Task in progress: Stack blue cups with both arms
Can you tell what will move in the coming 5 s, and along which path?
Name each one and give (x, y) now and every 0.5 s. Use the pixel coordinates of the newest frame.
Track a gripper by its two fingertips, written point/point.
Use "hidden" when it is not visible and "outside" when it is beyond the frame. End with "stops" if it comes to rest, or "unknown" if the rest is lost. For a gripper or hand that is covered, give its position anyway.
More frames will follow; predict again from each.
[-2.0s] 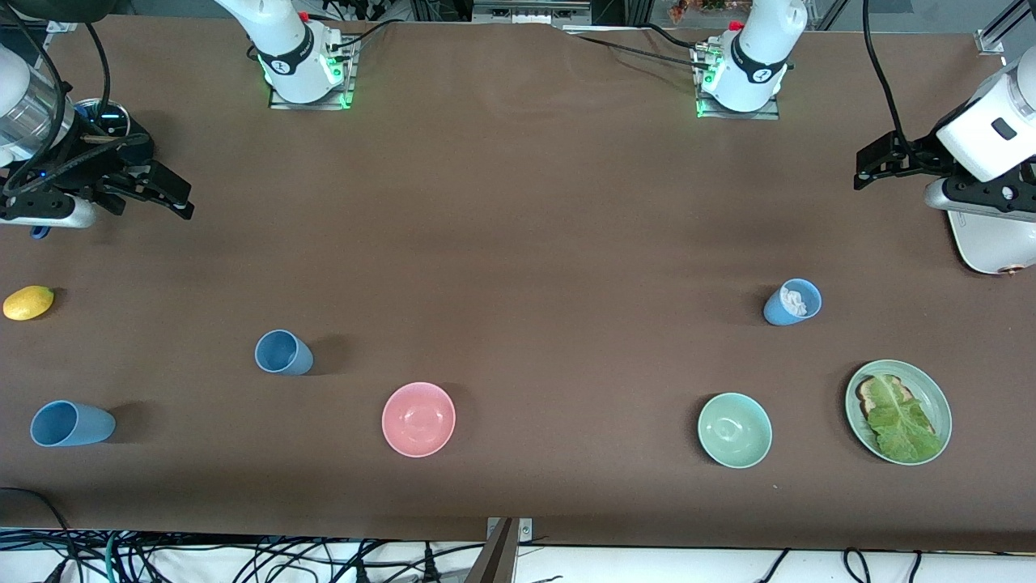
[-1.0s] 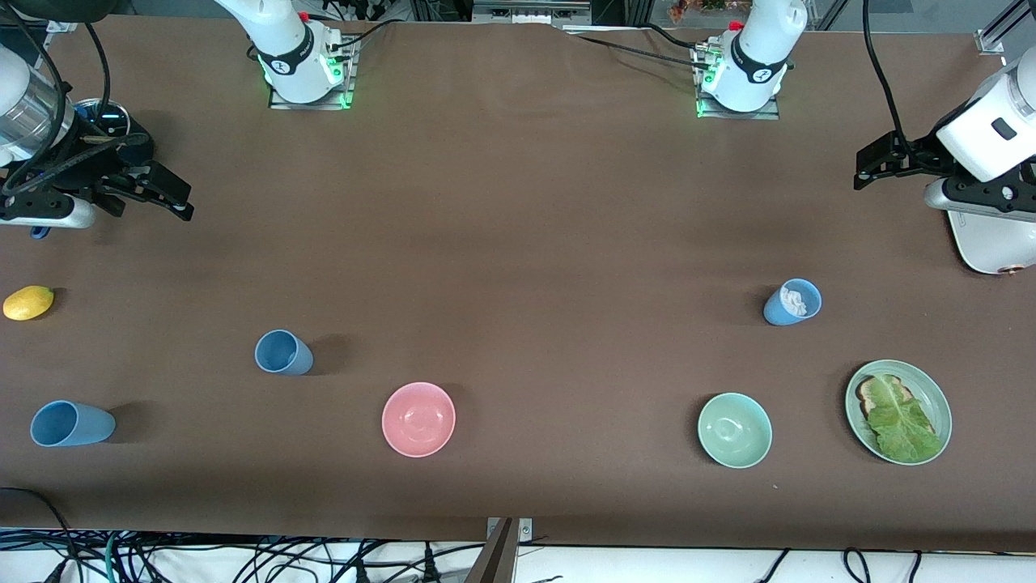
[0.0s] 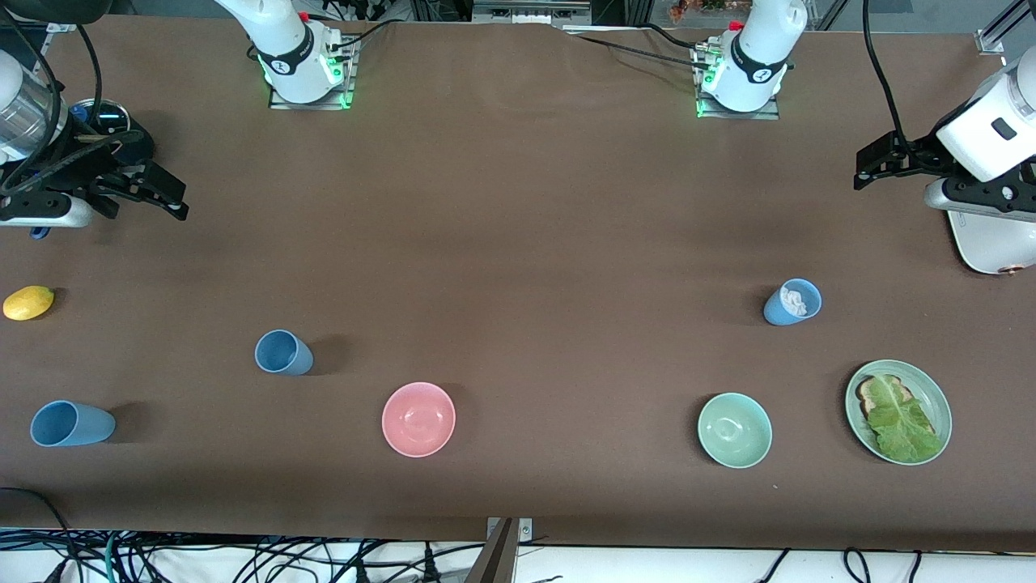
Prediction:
robot's left gripper: (858, 183)/(924, 193) (858, 183)/(924, 193) (858, 183)/(924, 193) (858, 183)/(924, 193) (858, 181)/(924, 194) (858, 181)/(924, 194) (858, 181)/(924, 194) (862, 185)/(928, 197) (886, 198)/(948, 207) (875, 213)/(934, 222) (863, 236)/(919, 244)
robot's right gripper: (118, 213)/(182, 215) (117, 216)/(180, 218) (117, 216)/(180, 219) (117, 216)/(180, 219) (117, 216)/(180, 219) (117, 216)/(180, 219) (117, 216)/(180, 219) (117, 216)/(180, 219) (114, 218)/(177, 221) (141, 242)/(200, 245) (180, 290)/(235, 290)

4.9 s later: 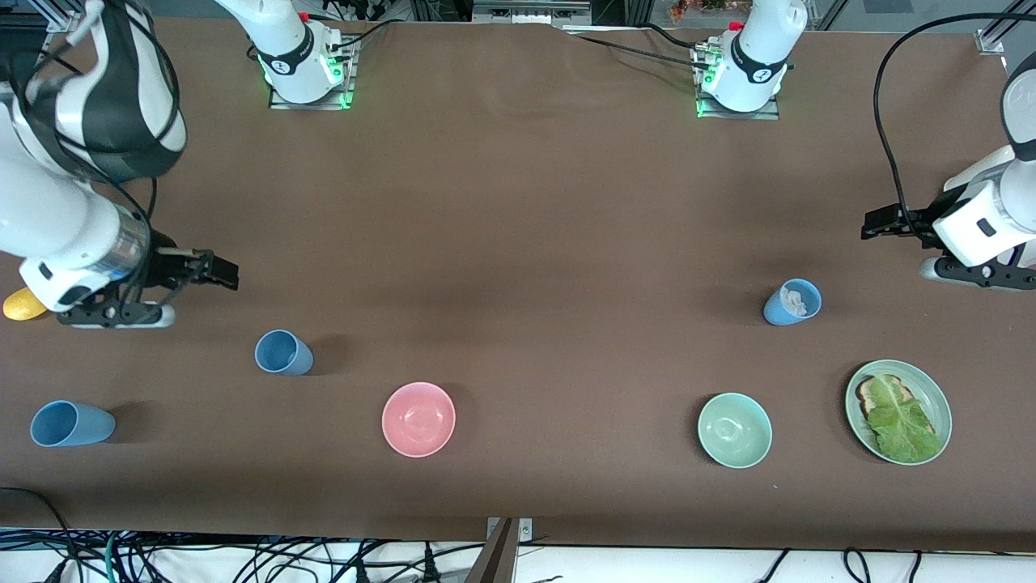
empty blue cup: (283, 353) (283, 353) (283, 353) (283, 353) (283, 353) (283, 352) (283, 349) (273, 340) (254, 309) (235, 276) (216, 241)
blue cup with crumpled paper: (792, 303) (792, 303) (792, 303) (792, 303) (792, 303) (792, 303) (792, 303) (795, 306) (800, 291) (814, 271) (825, 250)
robot's left gripper: (865, 233)/(921, 242) (842, 258)/(894, 266) (827, 271)/(877, 278) (816, 279)/(864, 285) (812, 290)/(859, 296) (805, 301)/(851, 306) (803, 305)/(843, 310) (818, 309)/(824, 310) (820, 304)/(823, 304) (837, 268)/(840, 268) (855, 254)/(859, 255)
robot's right gripper: (177, 283)/(232, 284) (193, 318)/(245, 316) (220, 344)/(263, 341) (234, 347)/(271, 345) (248, 348)/(278, 347) (258, 349)/(272, 348) (264, 349)/(266, 348) (251, 342)/(253, 342) (232, 315)/(235, 315) (210, 280)/(212, 280) (190, 246)/(194, 246)

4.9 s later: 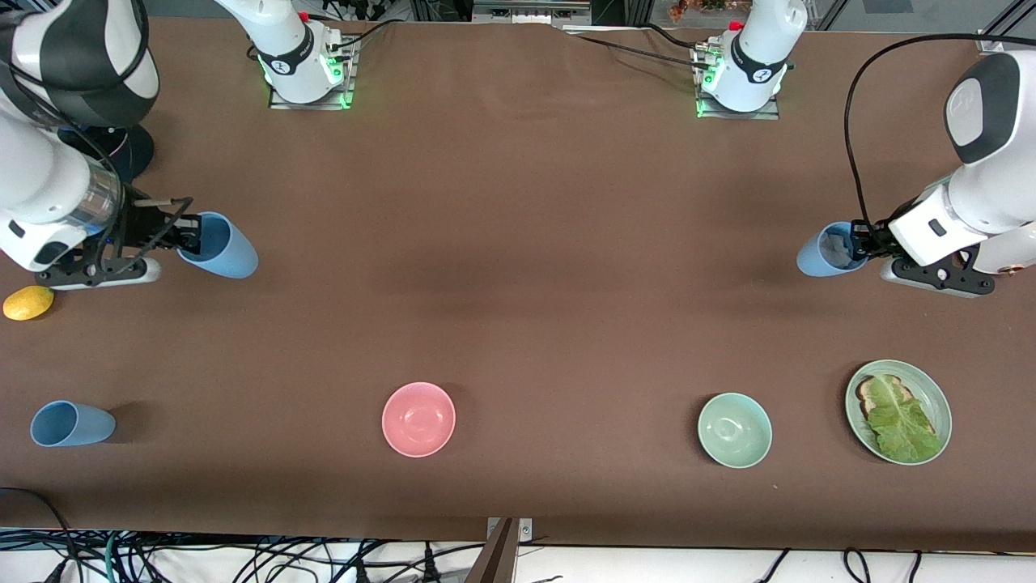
empty blue cup: (217, 245) (206, 216) (209, 211) (215, 211) (223, 215) (230, 215) (244, 218) (263, 221) (277, 223) (289, 224) (309, 226)
blue cup with crumpled paper: (830, 249) (780, 251) (688, 240) (598, 231) (540, 243) (512, 256) (509, 269) (512, 280) stops
robot's left gripper: (857, 255)/(860, 255) (806, 253)/(809, 254) (708, 239)/(711, 239) (619, 222)/(622, 221) (556, 231)/(559, 229) (527, 245)/(530, 244) (529, 255)/(532, 254) (529, 268)/(531, 267) (529, 275)/(531, 273) (520, 280)/(534, 272) (506, 287)/(545, 268)
robot's right gripper: (192, 249)/(196, 249) (179, 220)/(183, 220) (176, 214)/(179, 214) (187, 216)/(190, 216) (196, 219)/(199, 219) (204, 220)/(207, 219) (219, 221)/(222, 221) (238, 225)/(242, 225) (249, 225)/(252, 225) (256, 224)/(259, 224) (276, 227)/(279, 227)

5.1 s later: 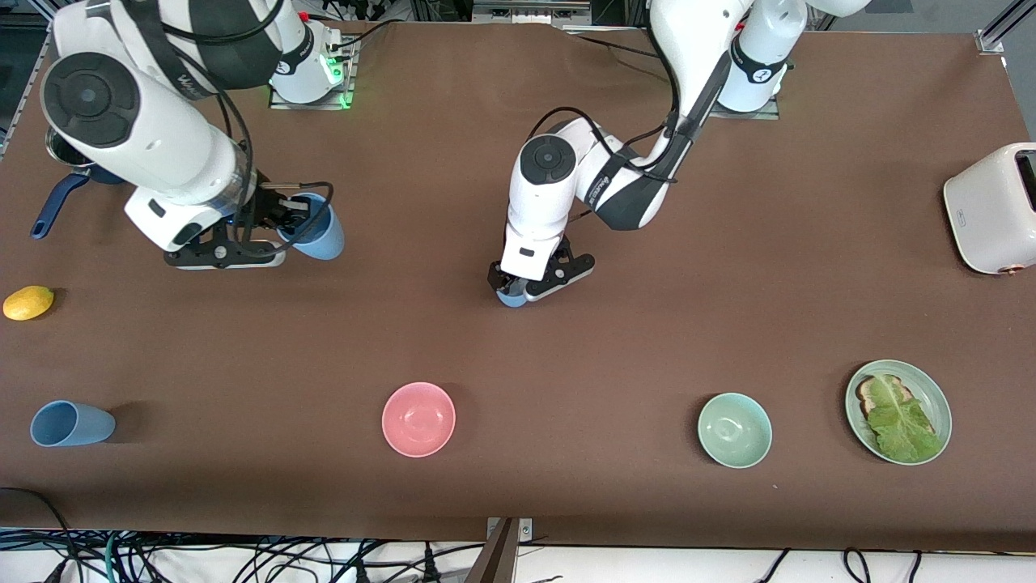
empty blue cup: (312, 227) (356, 234) (399, 241) (442, 245) (478, 250) (506, 257) (514, 264) (515, 267) stops
robot's left gripper: (505, 287)/(544, 268) (506, 272)/(550, 252) (534, 259)/(586, 241) (637, 253)/(698, 242) (785, 261)/(853, 260) (894, 257)/(969, 262) (949, 209)/(1030, 213) (942, 211)/(1020, 215) (935, 203)/(1010, 208) (926, 197)/(1000, 202) (919, 196)/(991, 201)
robot's right gripper: (285, 228)/(288, 228) (341, 233)/(344, 233) (382, 241)/(385, 242) (404, 241)/(407, 241) (467, 245)/(469, 245) (485, 255)/(488, 255) (490, 258)/(493, 259) (490, 261)/(492, 262) (488, 261)/(492, 262) (479, 261)/(500, 266) (442, 265)/(481, 276)

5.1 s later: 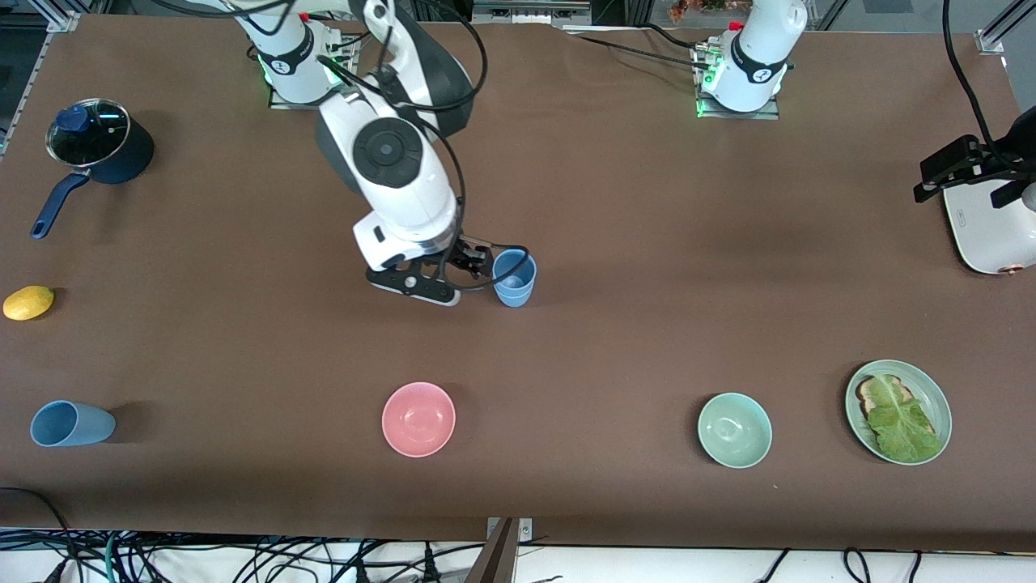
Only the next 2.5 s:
robot's left gripper: (918, 195)/(990, 200) (916, 192)/(988, 197) (912, 191)/(984, 197) (912, 182)/(984, 188) stops
robot's right gripper: (430, 261)/(473, 274) (349, 242)/(405, 251) (240, 223)/(301, 226) (155, 212)/(218, 209) (118, 205)/(181, 200) (111, 202)/(175, 198)

